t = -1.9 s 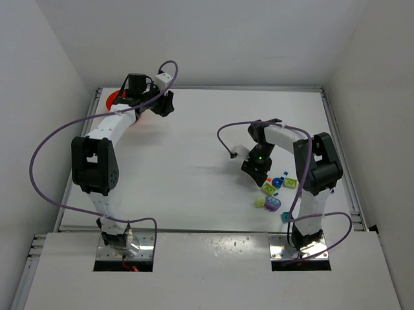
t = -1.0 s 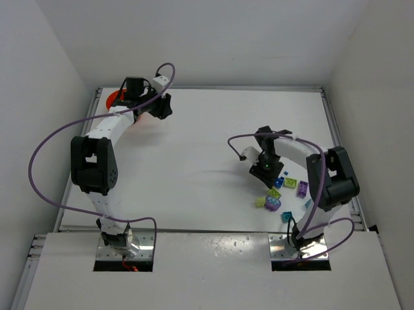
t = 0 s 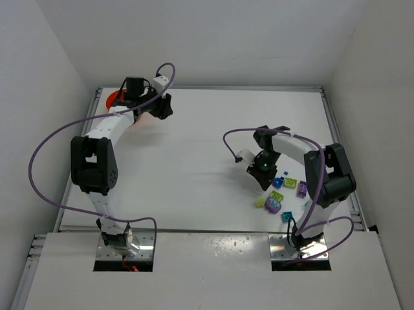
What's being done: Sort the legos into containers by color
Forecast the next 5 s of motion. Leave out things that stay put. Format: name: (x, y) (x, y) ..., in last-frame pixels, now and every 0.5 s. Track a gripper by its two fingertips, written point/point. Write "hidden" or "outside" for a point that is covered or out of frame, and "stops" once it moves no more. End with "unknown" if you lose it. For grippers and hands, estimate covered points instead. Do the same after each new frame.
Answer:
tiny orange lego: hidden hidden (270, 180) hidden hidden hidden hidden hidden hidden (208, 130) hidden
rounded blue lego: (278, 182) (279, 181) hidden (283, 170) stops
tiny blue lego: (286, 173) (286, 173) (263, 170) hidden hidden hidden hidden (263, 170) stops
robot's left gripper: (164, 106)/(172, 112) (165, 107)/(172, 112) (165, 106)/(172, 111) (165, 107)/(172, 112) (165, 106)/(173, 111) (165, 106)/(172, 111) (165, 106)/(173, 111) (178, 119)/(186, 122) (196, 123)/(200, 122) (206, 128)/(209, 125) (207, 130)/(208, 128)
robot's right gripper: (264, 190)/(265, 189) (275, 189)/(276, 188) (278, 184)/(282, 180) (270, 183)/(275, 177) (267, 181)/(271, 175) (269, 181)/(272, 177) (270, 180)/(270, 179) (250, 157)/(251, 156) (221, 131)/(221, 131) (208, 131)/(208, 130) (207, 131)/(208, 131)

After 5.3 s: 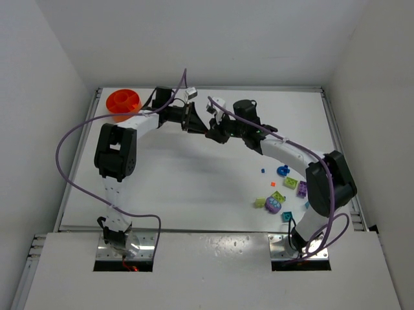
robot's left gripper: (208, 132)/(208, 131) (207, 133)/(208, 131) (208, 132)/(208, 132) (206, 132)/(206, 132) (184, 113)/(184, 113) (148, 87)/(148, 87) (135, 95)/(135, 95) (129, 99)/(131, 98) (129, 99)/(133, 98) (163, 84)/(181, 93) (163, 89)/(180, 95)
robot's right gripper: (207, 134)/(208, 133) (208, 132)/(208, 131) (209, 133)/(209, 132) (210, 135)/(214, 130) (217, 139)/(222, 133) (218, 142)/(223, 136) (216, 142)/(221, 136) (216, 141)/(221, 135) (232, 147)/(236, 143) (266, 173)/(269, 168) (269, 185)/(274, 175)

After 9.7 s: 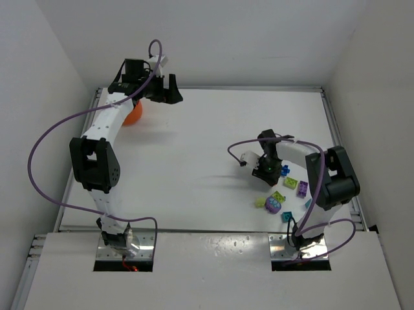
robot's left gripper: (165, 95)/(181, 98) (165, 96)/(181, 99) (165, 96)/(181, 99) (165, 96)/(182, 99) (165, 96)/(182, 99) (157, 110)/(171, 108) (171, 129)/(183, 132) (197, 134)/(206, 141) (207, 127)/(215, 129) (215, 131)/(221, 133) (218, 130)/(223, 132)
robot's right gripper: (271, 186)/(272, 181) (271, 188)/(273, 181) (272, 187)/(273, 182) (273, 187)/(274, 183) (274, 186)/(274, 184) (255, 162)/(255, 161) (226, 140)/(227, 140) (220, 127)/(221, 128) (224, 132)/(224, 133) stops

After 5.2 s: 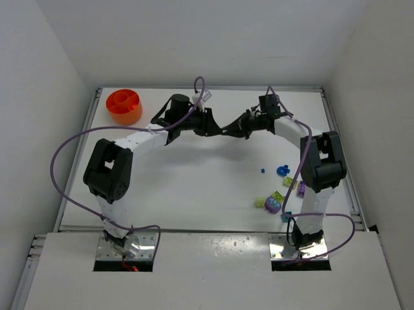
lime green lego brick: (290, 183) (290, 183) (290, 183) (290, 183) (290, 183) (290, 183) (290, 183) (290, 183) (291, 183) (291, 184) (273, 174)
robot's left gripper: (218, 130)/(222, 131) (220, 130)/(221, 130) (195, 120)/(195, 121) (133, 87)/(133, 87) (133, 100)/(134, 100) (129, 97)/(132, 97) (128, 97)/(134, 98) (150, 92)/(162, 98) (174, 100)/(185, 109) (175, 103)/(186, 112) (175, 111)/(186, 116)
robot's right gripper: (222, 132)/(222, 133) (221, 130)/(221, 132) (239, 128)/(245, 138) (265, 122)/(278, 121) (266, 126)/(279, 124) (265, 127)/(279, 124) (265, 127)/(279, 124) (278, 155)/(289, 150) (284, 181)/(293, 171) (286, 187)/(292, 177) (286, 185)/(288, 181)

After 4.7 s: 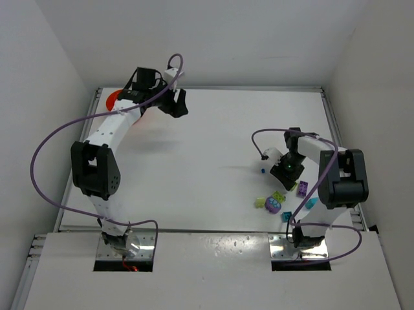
lime green lego brick: (291, 185) (262, 166) (232, 146) (217, 136) (215, 132) (209, 127) (178, 109) (146, 90) (116, 73) (118, 92) hidden
robot's left gripper: (175, 103)/(186, 111) (179, 117)/(188, 119) (200, 123)/(206, 120) (206, 126)/(210, 122) (208, 127)/(212, 123) (210, 126)/(212, 124) (210, 126)/(211, 125) (156, 94)/(158, 94) (112, 74)/(114, 74) (114, 89)/(116, 89) (112, 95)/(123, 94)
robot's right gripper: (288, 190)/(292, 183) (271, 155)/(273, 151) (223, 141)/(225, 137) (213, 133)/(215, 129) (212, 133)/(214, 128) (211, 130)/(214, 125) (212, 131)/(216, 124) (222, 131)/(231, 118) (230, 135)/(240, 123) (231, 137)/(240, 125) (233, 137)/(240, 127)

